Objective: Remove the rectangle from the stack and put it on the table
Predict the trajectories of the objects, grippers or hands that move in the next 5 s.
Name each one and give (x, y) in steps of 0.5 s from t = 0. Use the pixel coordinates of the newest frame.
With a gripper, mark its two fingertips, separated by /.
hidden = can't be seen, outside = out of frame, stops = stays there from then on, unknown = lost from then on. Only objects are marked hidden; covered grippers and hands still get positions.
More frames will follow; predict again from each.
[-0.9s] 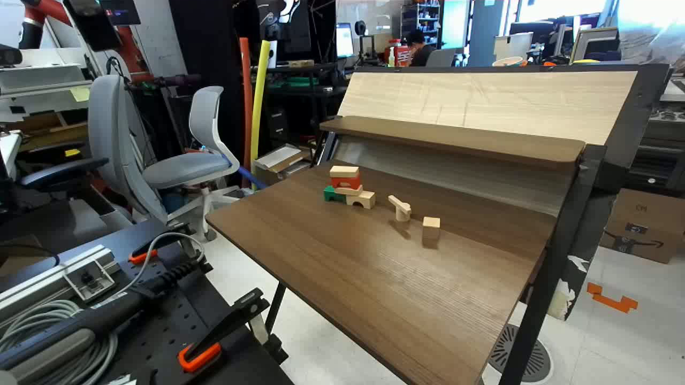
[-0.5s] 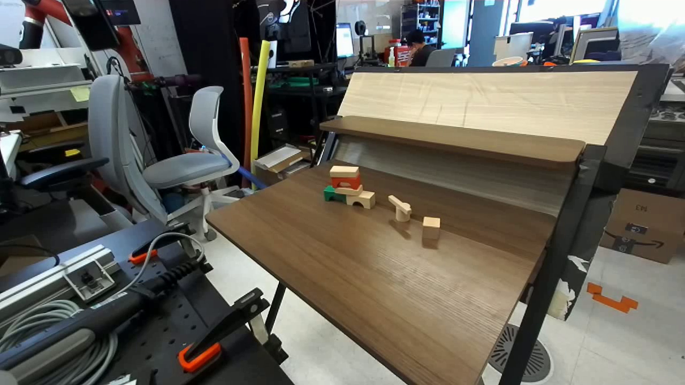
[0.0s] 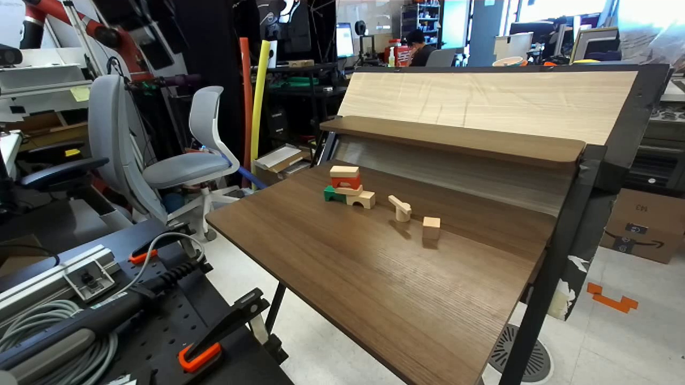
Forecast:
gripper: (165, 62)/(182, 50) (225, 129)/(248, 104) (262, 143)/(297, 116) (294, 144)/(331, 123) (326, 172)/(354, 154) (330, 167)/(352, 150) (338, 171)/(357, 157) (340, 170)/(357, 158) (339, 174)/(356, 162) (343, 175)/(354, 168) (349, 170)/(355, 165)

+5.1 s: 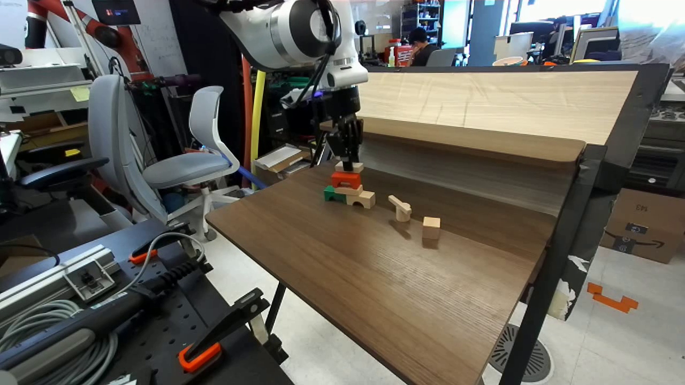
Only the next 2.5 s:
wooden rectangular block: (349, 167) (344, 172) (333, 176) (313, 185) (293, 194) (274, 202)
red arch block: (346, 180) (339, 189) (311, 200) stops
wooden rectangular block: (349, 190) (340, 207) (337, 216) stops
gripper: (349, 170)/(355, 165) (344, 176)/(349, 171) (333, 180)/(338, 174) (315, 181)/(320, 174) (287, 192)/(294, 185) (271, 207)/(278, 200)

